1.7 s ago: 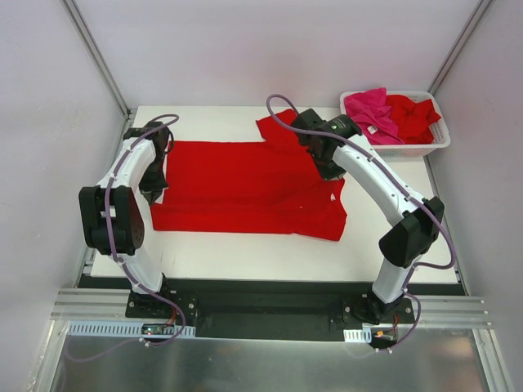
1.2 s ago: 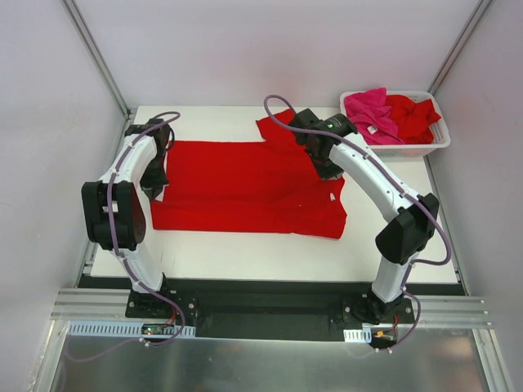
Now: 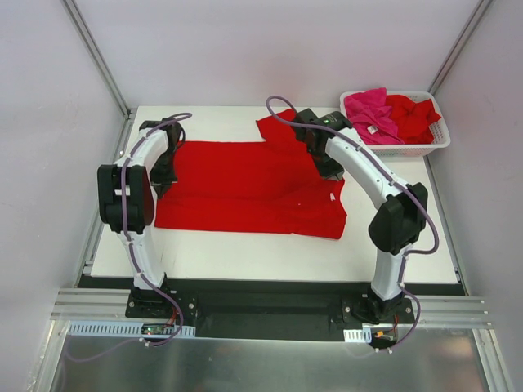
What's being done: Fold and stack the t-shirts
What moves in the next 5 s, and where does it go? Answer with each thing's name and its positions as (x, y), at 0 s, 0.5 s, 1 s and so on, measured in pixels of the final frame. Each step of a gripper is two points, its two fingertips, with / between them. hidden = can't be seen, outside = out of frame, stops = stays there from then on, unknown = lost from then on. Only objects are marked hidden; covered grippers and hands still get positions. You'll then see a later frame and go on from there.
robot's left gripper: (157, 197)/(157, 197) (158, 196)/(159, 196) (159, 198)/(160, 198) (159, 197)/(160, 197) (158, 196)/(159, 196) (156, 200)/(157, 200) (155, 201)/(155, 201) (150, 201)/(156, 201) (143, 194)/(169, 194) (177, 220)/(204, 211) (175, 216)/(202, 207)
robot's right gripper: (340, 178)/(340, 178) (340, 177)/(340, 177) (336, 177)/(336, 177) (333, 173)/(333, 173) (331, 169)/(331, 169) (331, 167)/(331, 167) (334, 166)/(334, 166) (329, 168)/(337, 165) (325, 184)/(354, 176) (313, 221)/(337, 217) (307, 222)/(331, 215)

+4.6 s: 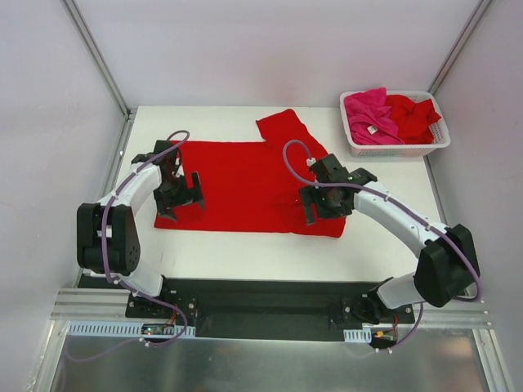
robot's left gripper: (177, 218)/(204, 209) (173, 220)/(200, 212) (169, 219)/(197, 211) (168, 220)/(196, 212) (171, 215)/(198, 209) (175, 213)/(201, 207) (177, 225)/(203, 217) (177, 228)/(203, 221) (176, 226)/(202, 219) (176, 224)/(203, 218) (175, 230)/(202, 224)
robot's right gripper: (308, 222)/(332, 217) (309, 222)/(333, 216) (314, 219)/(337, 217) (312, 222)/(333, 221) (318, 229)/(340, 228) (315, 229)/(337, 227) (314, 234)/(336, 232) (320, 240)/(342, 236) (316, 217)/(340, 213) (308, 222)/(333, 218) (304, 223)/(329, 219)

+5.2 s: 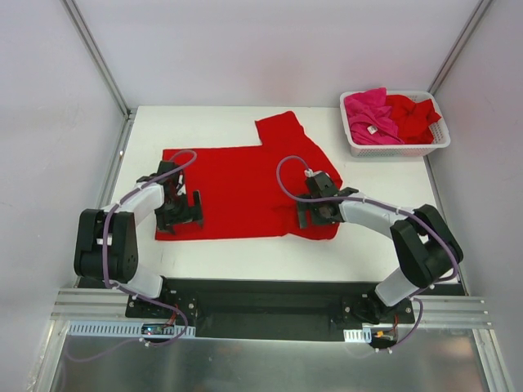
flat red t-shirt: (252, 187) (253, 193) (255, 202) (258, 210) stops
robot's left gripper: (175, 232)/(201, 226) (176, 235)/(202, 228) (177, 244)/(203, 234) (174, 252)/(202, 242) (174, 223)/(202, 212) (188, 201)/(214, 195) (183, 209)/(209, 206) (176, 214)/(203, 211) (174, 202)/(202, 198) (190, 195)/(217, 190) (192, 203)/(218, 198)
robot's right gripper: (303, 225)/(328, 221) (302, 233)/(328, 230) (307, 247)/(334, 244) (318, 260)/(346, 258) (311, 235)/(340, 232) (306, 220)/(335, 216) (310, 218)/(340, 214) (309, 212)/(339, 209) (307, 217)/(336, 213) (299, 240)/(318, 232) (304, 238)/(319, 230)

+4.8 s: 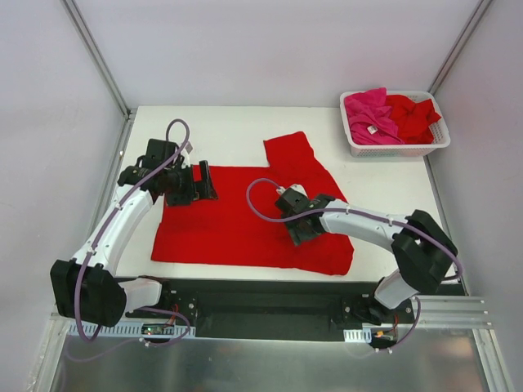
robot's left gripper: (191, 202)/(217, 196) (192, 204)/(218, 198) (193, 204)/(219, 199) (193, 204)/(219, 199) (194, 206)/(220, 201) (189, 200)/(216, 197) (178, 188)/(207, 186) (177, 196)/(206, 194) (176, 204)/(206, 203) (174, 209)/(204, 207) (168, 215)/(198, 209)
robot's right gripper: (301, 240)/(317, 231) (309, 235)/(319, 230) (312, 231)/(314, 231) (297, 209)/(298, 209) (294, 205)/(300, 201) (307, 217)/(335, 211) (292, 197)/(317, 193) (304, 217)/(326, 213) (278, 205)/(292, 198) (277, 207)/(290, 201) (271, 202)/(285, 201)

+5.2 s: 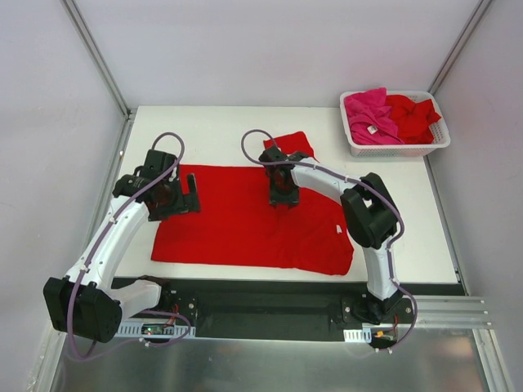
robot's left gripper: (168, 216)/(198, 210) (170, 219)/(200, 213) (171, 219)/(201, 213) (172, 219)/(202, 214) (172, 219)/(202, 214) (172, 219)/(202, 214) (172, 219)/(201, 214) (172, 219)/(202, 214) (172, 219)/(202, 214) (178, 216)/(207, 212) (185, 227)/(212, 226)
robot's right gripper: (277, 206)/(288, 207) (281, 204)/(288, 204) (281, 198)/(285, 198) (282, 197)/(285, 198) (283, 199)/(284, 199) (281, 196)/(281, 196) (274, 196)/(274, 196) (270, 193)/(271, 193) (292, 195)/(305, 195) (308, 241)/(324, 238) (308, 241)/(323, 237)

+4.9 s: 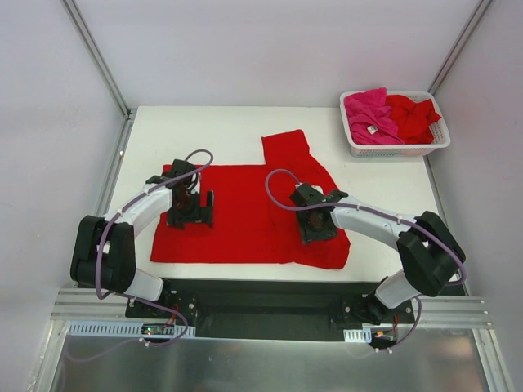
robot's left gripper: (185, 227)/(212, 226) (182, 220)/(210, 223) (184, 223)/(211, 228) (184, 222)/(211, 228) (180, 217)/(207, 224) (191, 213)/(219, 216) (196, 230)/(224, 236) (197, 234)/(225, 240) (196, 236)/(223, 241) (192, 238)/(220, 244) (193, 198)/(222, 196)
robot's right gripper: (308, 242)/(323, 239) (302, 234)/(316, 231) (301, 235)/(315, 232) (305, 232)/(319, 229) (309, 228)/(324, 225) (311, 233)/(326, 230) (316, 248)/(331, 245) (315, 249)/(330, 245) (318, 249)/(333, 245) (325, 244)/(340, 239) (299, 216)/(314, 214)

